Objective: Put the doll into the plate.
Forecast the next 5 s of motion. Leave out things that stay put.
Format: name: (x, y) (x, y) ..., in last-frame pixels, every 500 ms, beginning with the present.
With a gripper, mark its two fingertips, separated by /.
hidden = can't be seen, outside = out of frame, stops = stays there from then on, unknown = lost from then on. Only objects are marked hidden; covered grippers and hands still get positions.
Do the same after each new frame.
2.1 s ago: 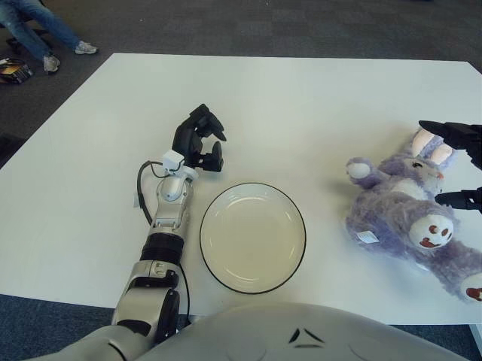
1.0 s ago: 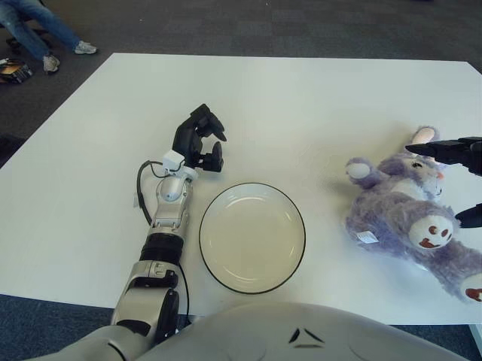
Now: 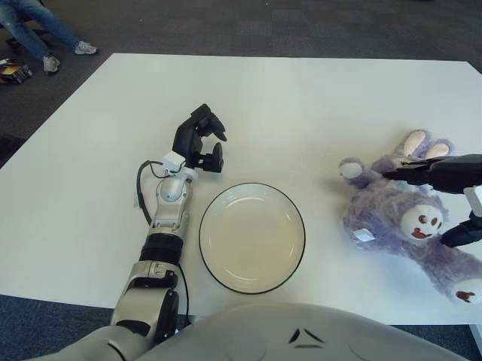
purple plush bunny: (407, 213) (404, 211) (401, 208) (406, 211) (410, 213) (411, 213) (410, 211) (407, 205) (406, 199) (392, 189) (385, 182)
left gripper: (218, 142)/(226, 141) (219, 143)/(224, 139) (220, 142)/(223, 138) (220, 142)/(223, 138) (221, 143)/(224, 138) (221, 142)/(224, 136) (221, 141)/(224, 131) (221, 140)/(225, 128) stops
right gripper: (441, 240)/(383, 175) (436, 238)/(378, 171) (426, 227)/(373, 164) (430, 220)/(377, 158) (434, 213)/(382, 151) (434, 210)/(381, 153) (432, 210)/(376, 159) (426, 209)/(369, 163) (417, 206)/(359, 161) (400, 195)/(347, 153) (389, 188)/(346, 153)

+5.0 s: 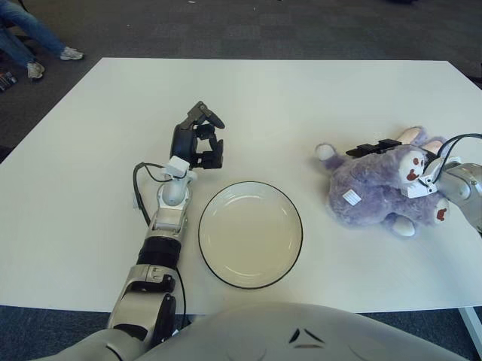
purple plush bunny: (385, 182) (386, 177) (389, 174) (393, 175) (395, 181) (388, 183) (377, 174) (368, 168) (360, 159) (344, 163) (327, 172)
left gripper: (222, 139)/(224, 127) (223, 139)/(224, 127) (223, 138)/(224, 126) (222, 138)/(224, 126) (222, 138)/(223, 128) (218, 139)/(218, 131) (215, 139)/(212, 132) (214, 138)/(211, 132) (212, 137)/(209, 132) (215, 136)/(210, 131) (219, 136)/(215, 130)
right gripper: (389, 188)/(346, 153) (387, 182)/(353, 154) (388, 178)/(359, 155) (393, 178)/(365, 157) (397, 182)/(370, 160) (392, 181)/(364, 159) (386, 171)/(360, 148) (382, 163)/(353, 137) (374, 153)/(344, 127) (356, 156)/(320, 129) (337, 162)/(298, 136)

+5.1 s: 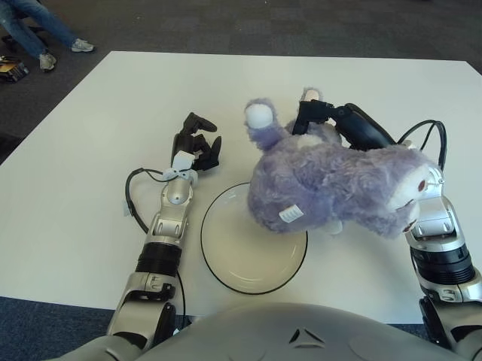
purple plush bunny: (324, 174) (304, 184) (294, 189) (292, 199) (288, 211) (278, 223) (268, 233) stops
left gripper: (220, 136)/(216, 130) (218, 134)/(214, 128) (222, 133)/(217, 125) stops
right gripper: (333, 163)/(294, 138) (315, 172)/(274, 150) (305, 181)/(269, 156) (303, 189)/(267, 165) (304, 193)/(266, 171) (299, 195)/(262, 171) (293, 207)/(249, 162) (296, 213)/(244, 158) (309, 199)/(264, 141) (324, 180)/(290, 120) (334, 163)/(316, 109)

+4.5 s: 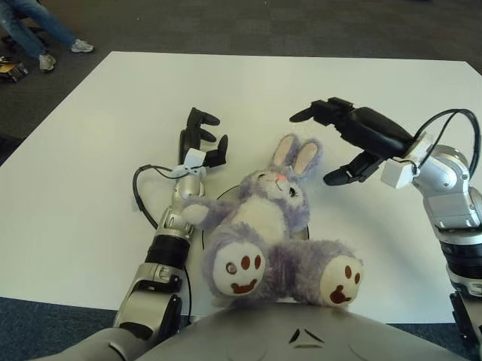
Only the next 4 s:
left gripper: (226, 135)/(219, 123) (224, 135)/(219, 124) (223, 135)/(219, 125) (217, 135)/(215, 126) (211, 135)/(211, 126) (206, 135)/(207, 127) stops
right gripper: (324, 180)/(290, 120) (334, 163)/(316, 109) (343, 147)/(342, 98) (348, 151)/(343, 118) (352, 155)/(343, 139) (356, 159)/(344, 159) (364, 159)/(352, 162) (372, 159)/(360, 164) (377, 159)/(365, 165)

